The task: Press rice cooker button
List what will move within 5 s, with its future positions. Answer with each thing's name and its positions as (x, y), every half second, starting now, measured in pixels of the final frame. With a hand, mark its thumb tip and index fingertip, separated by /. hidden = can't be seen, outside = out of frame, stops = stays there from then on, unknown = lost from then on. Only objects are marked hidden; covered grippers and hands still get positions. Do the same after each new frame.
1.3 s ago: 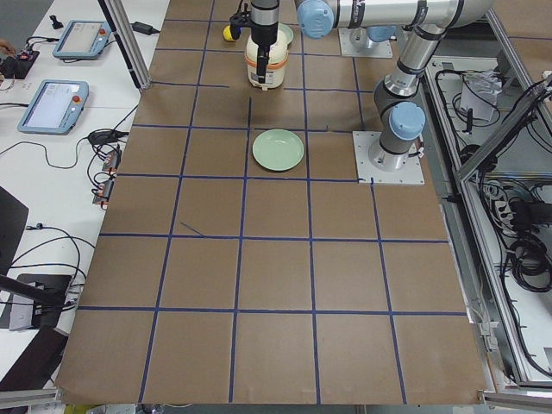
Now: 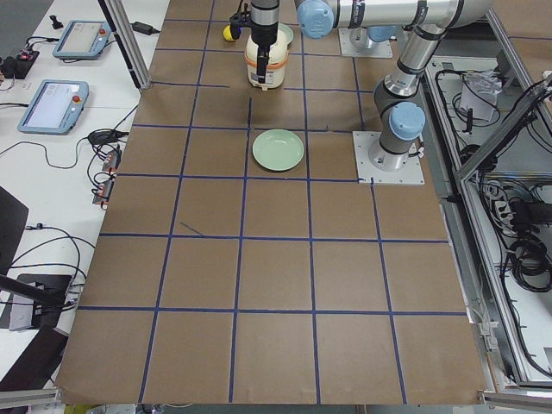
human hand: outside (3, 39)/(9, 38) (5, 42)/(10, 41) (8, 47)/(13, 45) (11, 52)/(17, 50) stops

